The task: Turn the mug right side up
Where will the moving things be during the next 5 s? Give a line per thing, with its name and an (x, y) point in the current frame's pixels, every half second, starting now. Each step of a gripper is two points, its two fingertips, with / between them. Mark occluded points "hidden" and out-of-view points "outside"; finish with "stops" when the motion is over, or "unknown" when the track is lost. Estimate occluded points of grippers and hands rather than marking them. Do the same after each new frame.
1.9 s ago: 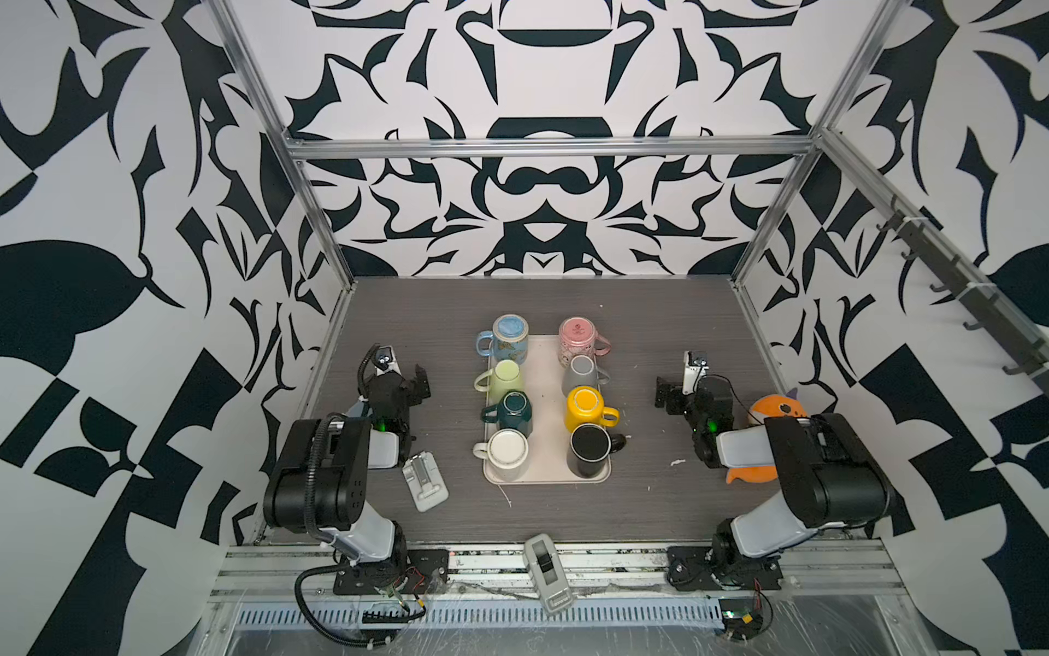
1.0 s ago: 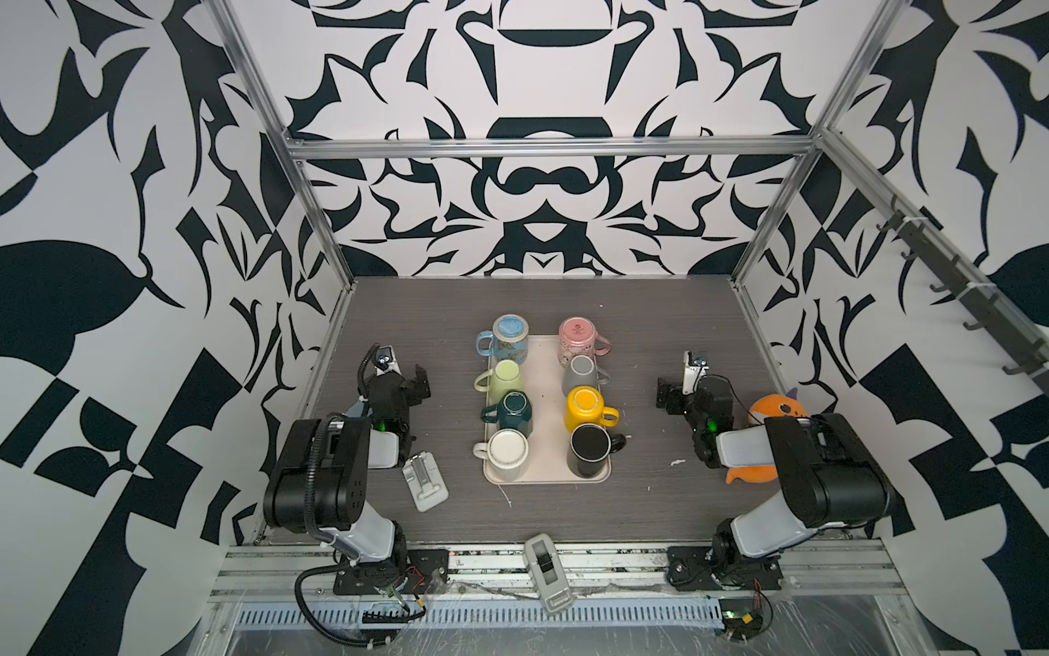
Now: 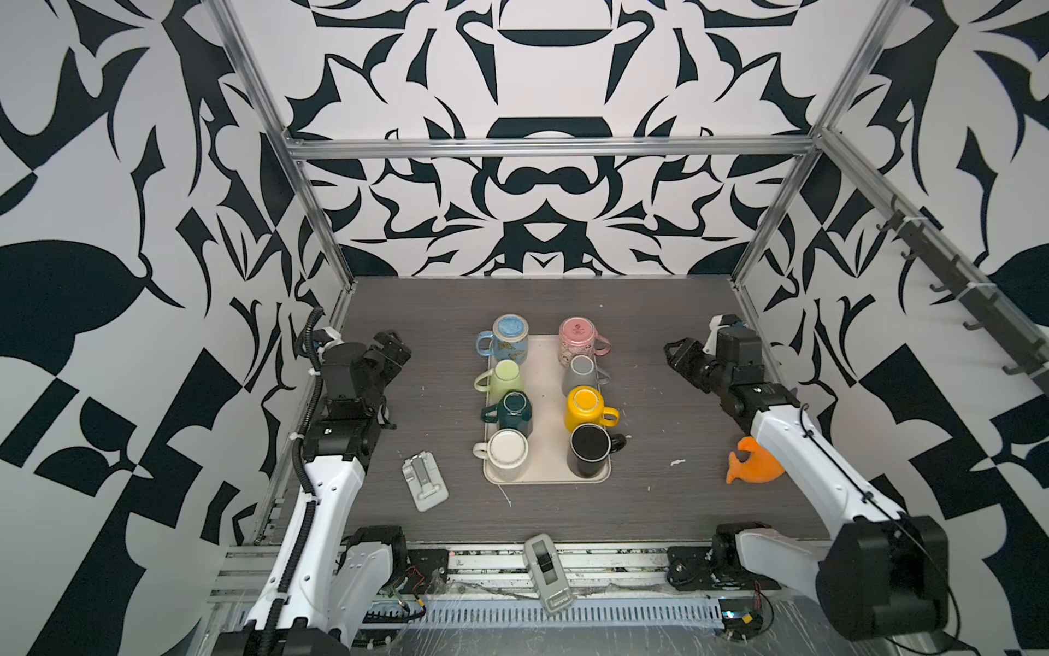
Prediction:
pink patterned mug: (580, 341) (580, 341) (580, 341) (580, 341) (580, 341) (579, 340) (578, 339) (576, 338) (575, 334) (572, 326) (569, 318)
robot's left gripper: (364, 365)/(393, 333) (376, 386)/(398, 348) (377, 390)/(397, 350) (378, 392)/(396, 352) (378, 393)/(395, 353) (378, 393)/(395, 353) (378, 393)/(395, 353) (378, 394)/(395, 354) (376, 396)/(393, 355) (375, 395)/(392, 356) (386, 352)/(410, 321)
robot's right gripper: (665, 347)/(678, 357) (639, 346)/(649, 364) (621, 333)/(622, 355) (608, 329)/(607, 351) (604, 328)/(601, 345) (601, 322)/(597, 338) (597, 327)/(595, 337) (592, 321)/(591, 324) (590, 312)/(589, 313) (582, 300)/(582, 301) (562, 286)/(563, 286)

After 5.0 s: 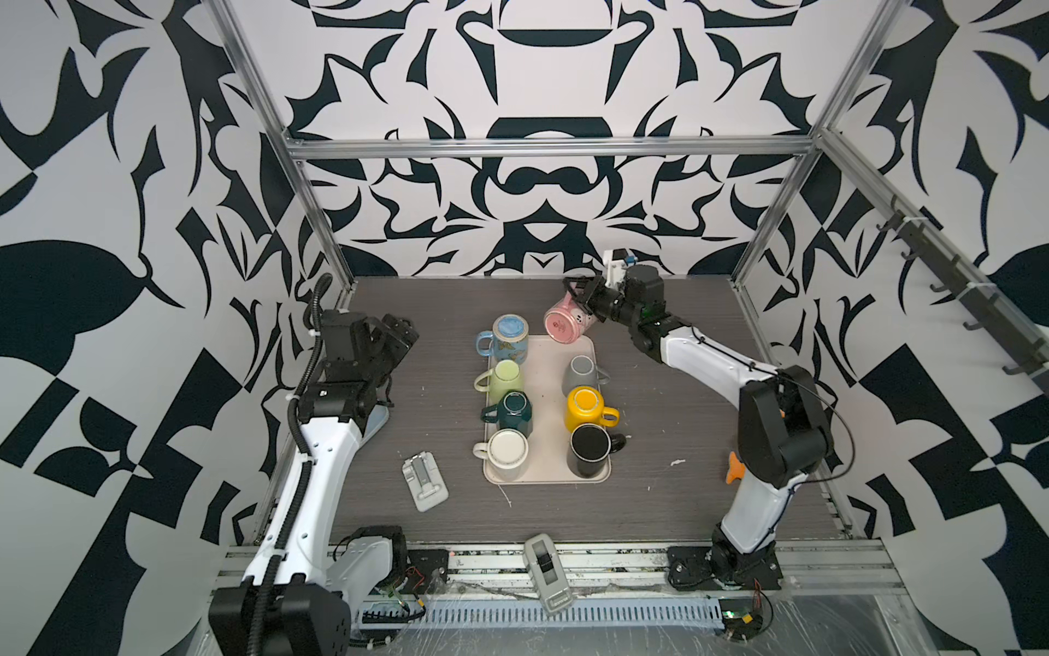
pink patterned mug: (569, 318) (564, 315) (567, 326) (562, 323) (559, 324) (556, 325) (552, 322) (549, 320) (531, 313) (503, 308) (462, 300)
robot's left gripper: (386, 352)/(409, 321) (424, 292)/(452, 279) (475, 285)/(500, 291) (509, 318)/(529, 335) (512, 326)/(531, 340) (519, 332)/(533, 342) (522, 336)/(532, 343) (523, 336)/(529, 340) (512, 331)/(519, 333) (491, 321)/(499, 322) (441, 301)/(449, 301)
robot's right gripper: (562, 286)/(563, 286) (548, 323)/(549, 323) (535, 346)/(536, 345) (529, 342)/(529, 342) (527, 342)/(528, 341) (521, 346)/(522, 345) (520, 344)/(520, 343) (519, 343)/(520, 342) (521, 348)/(525, 339) (544, 339)/(555, 325) (570, 341)/(588, 327)

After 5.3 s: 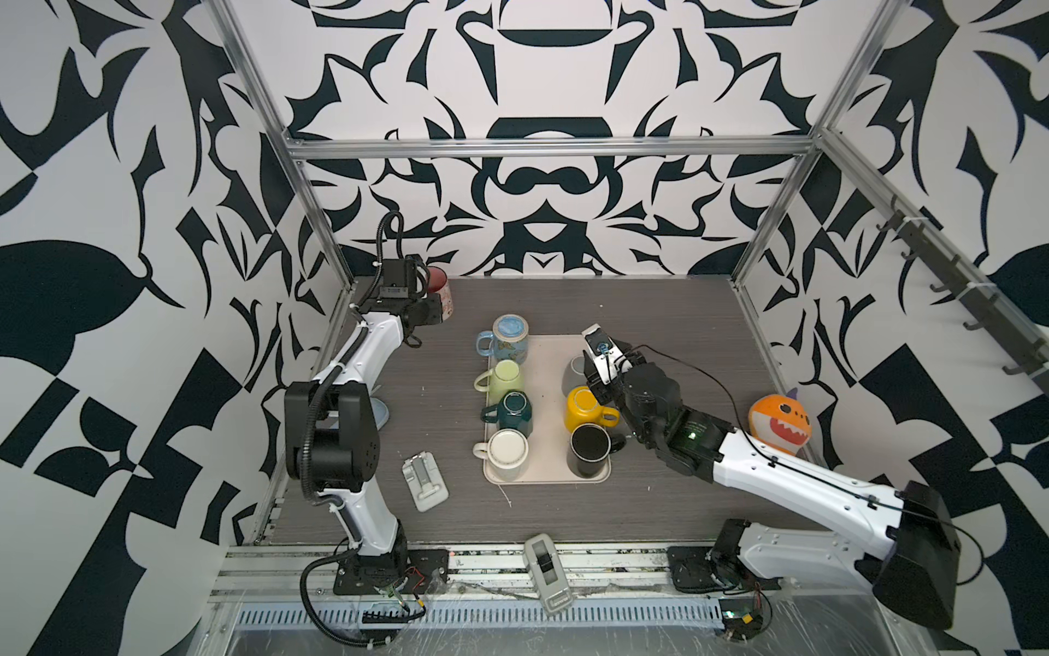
robot's left gripper: (428, 306)/(435, 305) (431, 309)/(438, 309) (430, 315)/(437, 315) (423, 314)/(441, 313) (406, 291)/(430, 285) (447, 348)/(448, 326) (468, 352)/(462, 331) (478, 351)/(471, 331) (488, 348)/(481, 329) stops
robot's right gripper: (585, 351)/(606, 339) (586, 364)/(612, 351) (584, 368)/(610, 355) (582, 370)/(607, 357) (578, 372)/(603, 360) (577, 362)/(603, 353) (589, 357)/(615, 350) (595, 355)/(621, 349) stops

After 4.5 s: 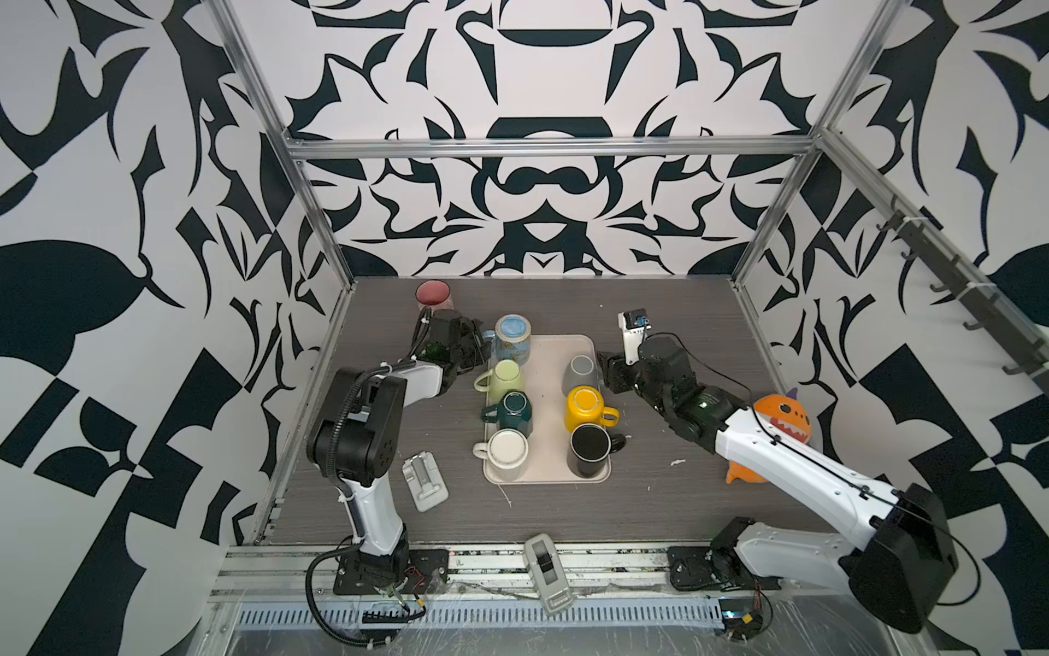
blue mug with yellow inside: (510, 339) (510, 339) (510, 339) (511, 336) (513, 331) (506, 315) (501, 310) (499, 307) (504, 309) (520, 310) (524, 310)
robot's left gripper: (489, 341)/(482, 322) (490, 343)/(483, 324) (491, 339)/(485, 324) (492, 330)/(489, 322) (497, 311)/(494, 304) (505, 284)/(505, 278) (526, 293)/(530, 292) (523, 322)/(528, 325) (541, 336)/(545, 341) (552, 346)/(556, 352) (555, 345)/(558, 351)
robot's right gripper: (600, 353)/(626, 348) (601, 354)/(627, 348) (602, 356)/(628, 350) (604, 357)/(630, 352) (609, 357)/(636, 352) (608, 357)/(635, 352) (606, 356)/(631, 351) (589, 324)/(609, 318) (560, 328)/(579, 319) (549, 329)/(568, 321) (546, 327)/(563, 323)

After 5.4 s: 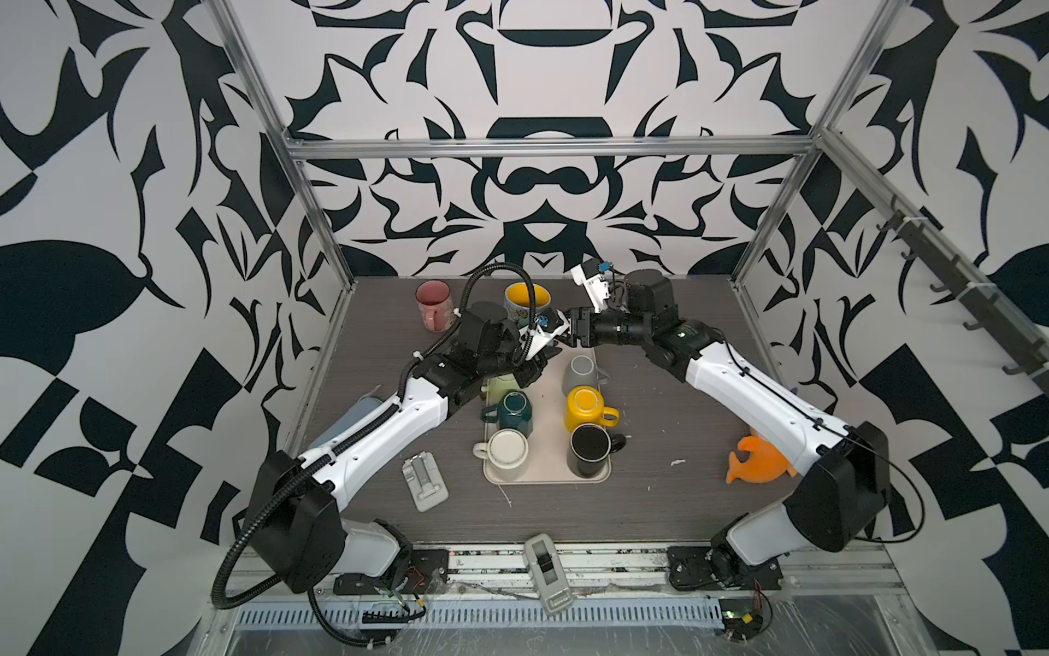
blue mug with yellow inside: (526, 310) (524, 313) (523, 308) (519, 306) (515, 309) (513, 311) (514, 312) (520, 322) (525, 332) (525, 314) (511, 302)
robot's left gripper: (559, 345)/(562, 350) (555, 350)/(558, 356) (548, 344)/(551, 350) (540, 342)/(543, 348) (537, 346)/(541, 351) (535, 342)/(539, 347) (533, 341)/(537, 346) (543, 318)/(554, 331) (545, 293)/(557, 307) (533, 288)/(547, 301) (474, 281)/(490, 285)
robot's right gripper: (537, 327)/(551, 325) (536, 333)/(542, 333) (536, 330)/(540, 331) (534, 333)/(540, 333) (529, 336)/(533, 337) (525, 332)/(529, 334) (527, 332)/(529, 333) (538, 340)/(540, 341) (541, 343)/(543, 344) (537, 309)/(539, 310) (514, 310)/(516, 310)

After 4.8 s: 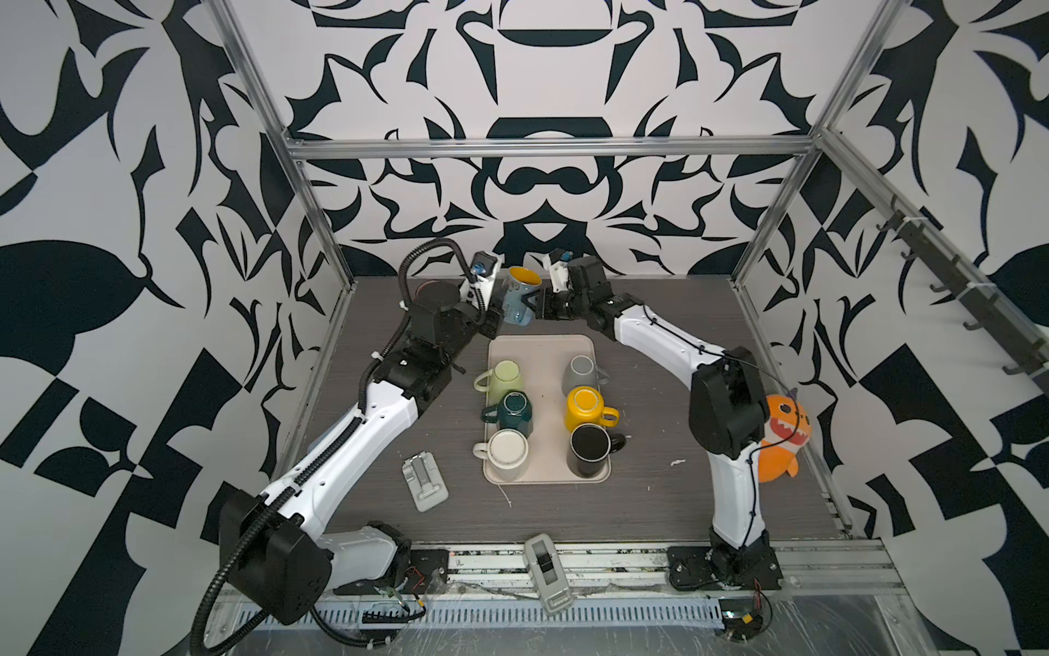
blue mug with yellow inside: (523, 297) (494, 310) (480, 314) (477, 312) stops
robot's left gripper: (491, 279)/(507, 287) (462, 283)/(479, 286) (460, 297)/(475, 299) (454, 300)/(470, 302) (455, 305)/(470, 306) (453, 307)/(469, 309) (451, 308)/(467, 310) (430, 327)/(451, 319) (447, 370)/(456, 342) (472, 385)/(471, 355) (479, 383)/(475, 356)
robot's right gripper: (524, 303)/(526, 303) (493, 319)/(495, 318) (482, 319)/(484, 318) (480, 316)/(483, 315) (478, 317)/(480, 316) (468, 322)/(477, 318) (462, 324)/(476, 318) (479, 315)/(496, 308) (536, 326)/(557, 321) (578, 329)/(600, 328) (584, 329)/(605, 330)

